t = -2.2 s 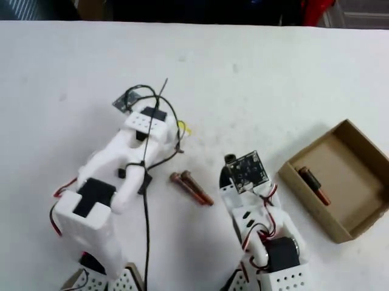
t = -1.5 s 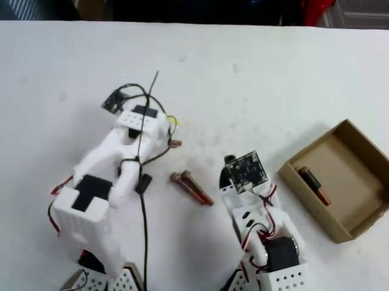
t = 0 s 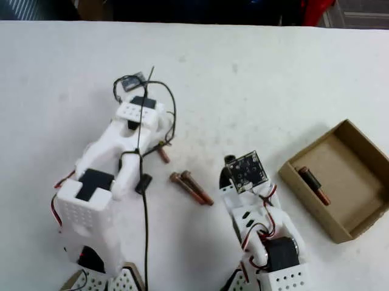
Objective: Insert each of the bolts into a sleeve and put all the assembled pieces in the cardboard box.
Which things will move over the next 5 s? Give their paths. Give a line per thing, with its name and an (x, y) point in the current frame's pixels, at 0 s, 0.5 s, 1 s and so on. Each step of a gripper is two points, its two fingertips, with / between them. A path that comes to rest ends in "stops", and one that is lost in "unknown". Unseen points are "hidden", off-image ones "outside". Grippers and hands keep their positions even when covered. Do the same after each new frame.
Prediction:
copper-coloured bolt: (159, 146) (155, 149) (154, 152) (154, 152) (154, 152) (154, 151) (152, 149) (145, 146) (135, 142) (128, 139) (132, 110)
black sleeve: (231, 164) (231, 164) (231, 164) (231, 164) (231, 164) (231, 164) (231, 164) (223, 165) (202, 166) (190, 159) (182, 154)
left gripper: (151, 143)/(161, 138) (150, 142)/(160, 140) (150, 144)/(165, 150) (150, 144)/(166, 150) (146, 143)/(164, 148) (148, 141)/(163, 145) (150, 138)/(161, 142) (143, 134)/(154, 137) (133, 127)/(145, 130) (125, 119)/(138, 122) (127, 100)/(141, 102)
right gripper: (224, 167)/(237, 163) (224, 167)/(237, 163) (224, 167)/(237, 163) (224, 167)/(237, 163) (224, 167)/(237, 163) (224, 167)/(237, 163) (224, 168)/(237, 164) (216, 170)/(228, 164) (196, 170)/(208, 161) (183, 162)/(196, 153) (174, 157)/(188, 149)

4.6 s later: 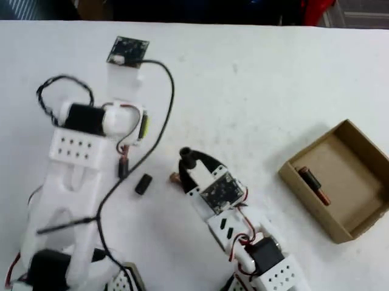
copper-coloured bolt: (126, 139) (134, 102) (114, 98) (139, 124) (144, 128) (145, 129) (144, 131) (148, 136) (155, 137) (156, 133) (155, 131)
black sleeve: (188, 158) (181, 153) (159, 170) (156, 172) (157, 173) (157, 173) (157, 174) (158, 173) (161, 168) (163, 166) (164, 165)
left gripper: (123, 118)/(137, 121) (128, 95)/(142, 97) (105, 93)/(122, 95) (131, 120)/(146, 122) (136, 124)/(152, 126) (137, 124)/(153, 127) (136, 127)/(153, 129) (139, 132)/(156, 135) (146, 132)/(164, 136) (148, 128)/(165, 132) (146, 126)/(163, 129)
right gripper: (181, 161)/(193, 152) (173, 156)/(187, 149) (150, 175)/(165, 162) (148, 177)/(163, 164) (149, 178)/(162, 164) (150, 178)/(162, 164) (149, 179)/(162, 165) (150, 178)/(163, 164) (154, 173)/(168, 160) (155, 171)/(169, 157) (156, 170)/(170, 157)

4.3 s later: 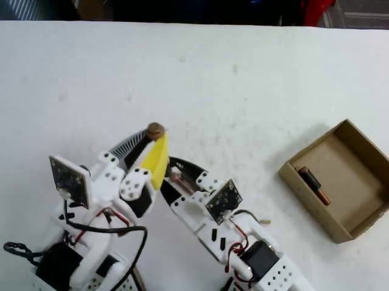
copper-coloured bolt: (156, 134) (155, 132) (155, 134) (158, 142) (161, 149) (163, 153) (162, 153) (162, 154) (161, 156) (169, 156) (193, 155)
black sleeve: (163, 166) (164, 165) (164, 165) (164, 165) (163, 165) (163, 165) (163, 165) (163, 165) (163, 165) (170, 162) (193, 158)
left gripper: (148, 129)/(165, 133) (147, 127)/(164, 130) (147, 128)/(164, 132) (150, 136)/(166, 139) (152, 143)/(168, 147) (155, 146)/(171, 151) (154, 145)/(172, 150) (153, 145)/(179, 153) (148, 137)/(176, 146) (122, 123)/(135, 127) (106, 128)/(109, 128)
right gripper: (155, 171)/(169, 158) (156, 170)/(170, 157) (156, 170)/(170, 157) (156, 170)/(170, 157) (155, 171)/(170, 158) (155, 171)/(170, 158) (156, 170)/(170, 157) (156, 170)/(170, 157) (155, 170)/(170, 158) (163, 164)/(177, 154) (185, 158)/(199, 149)

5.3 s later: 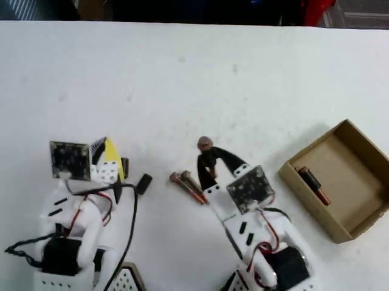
copper-coloured bolt: (208, 155) (231, 132) (262, 95) (308, 112) hidden hidden hidden (317, 173) hidden (316, 172) (316, 172)
black sleeve: (208, 156) (230, 130) (261, 92) (307, 107) hidden hidden hidden hidden hidden (313, 165) (313, 165)
assembled bolt and sleeve: (314, 186) (314, 186) hidden (314, 186) (314, 186) (314, 186) (308, 179) stops
left gripper: (105, 138)/(108, 138) (94, 148)/(97, 148) (93, 157)/(97, 157) (99, 176)/(103, 177) (105, 186)/(109, 187) (106, 187)/(109, 187) (106, 187)/(109, 187) (104, 186)/(108, 187) (96, 186)/(99, 186) (81, 187)/(85, 186) (76, 188)/(80, 188)
right gripper: (200, 156)/(214, 148) (222, 134)/(237, 126) (253, 98)/(269, 94) (304, 115)/(317, 112) (321, 145)/(333, 142) (315, 165)/(327, 160) (302, 165)/(320, 155) (280, 146)/(299, 135) (235, 134)/(254, 121) (184, 152)/(203, 142) (156, 170)/(178, 167)

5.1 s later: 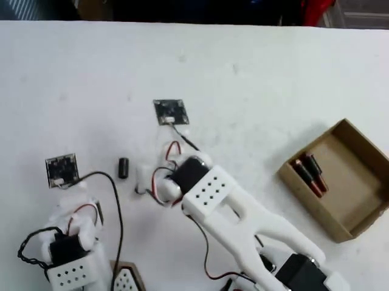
right gripper: (149, 175)/(171, 173) (143, 169)/(165, 173) (133, 171)/(154, 178) (135, 175)/(154, 184) (136, 176)/(154, 186) (136, 177)/(152, 186) (137, 178)/(150, 186) (137, 180)/(148, 187) (145, 182)/(156, 188) (163, 175)/(175, 178) (194, 161)/(206, 159)

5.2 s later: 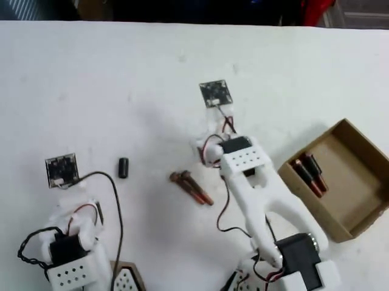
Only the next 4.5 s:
right gripper: (208, 155)/(220, 151) (206, 157)/(216, 150) (207, 157)/(215, 148) (208, 156)/(217, 147) (209, 154)/(217, 146) (209, 153)/(218, 145) (210, 153)/(219, 145) (212, 150)/(221, 142) (215, 139)/(226, 130) (226, 153)/(238, 142)

